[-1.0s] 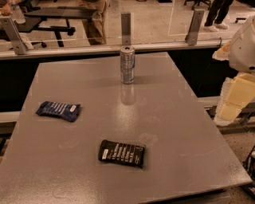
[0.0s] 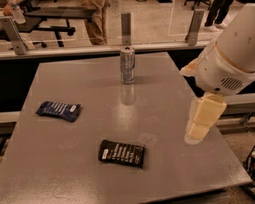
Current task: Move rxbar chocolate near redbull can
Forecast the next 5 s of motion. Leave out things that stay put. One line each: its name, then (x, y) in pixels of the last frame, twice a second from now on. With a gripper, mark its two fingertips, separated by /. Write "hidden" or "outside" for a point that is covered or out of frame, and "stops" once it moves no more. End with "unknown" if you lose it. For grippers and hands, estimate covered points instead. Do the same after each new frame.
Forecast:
black rxbar chocolate bar: (122, 154) (122, 154) (122, 154) (122, 154) (122, 154) (122, 152) (124, 149) (132, 132) (135, 114) (139, 100) (140, 94)
robot gripper: (191, 141)/(182, 72) (163, 165)/(153, 93) (147, 177)/(139, 105) (135, 183)/(129, 114) (128, 180)/(125, 122) (126, 172)/(122, 129) (127, 158)/(124, 137) (135, 138)/(132, 121) (138, 120)/(135, 104) (141, 104)/(138, 91) (142, 96)/(140, 85)

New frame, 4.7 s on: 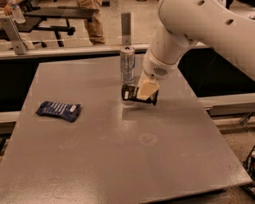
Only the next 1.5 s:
robot gripper: (141, 99)/(139, 86) (142, 94)/(140, 85) (142, 90)/(140, 83) (142, 86)/(140, 81)

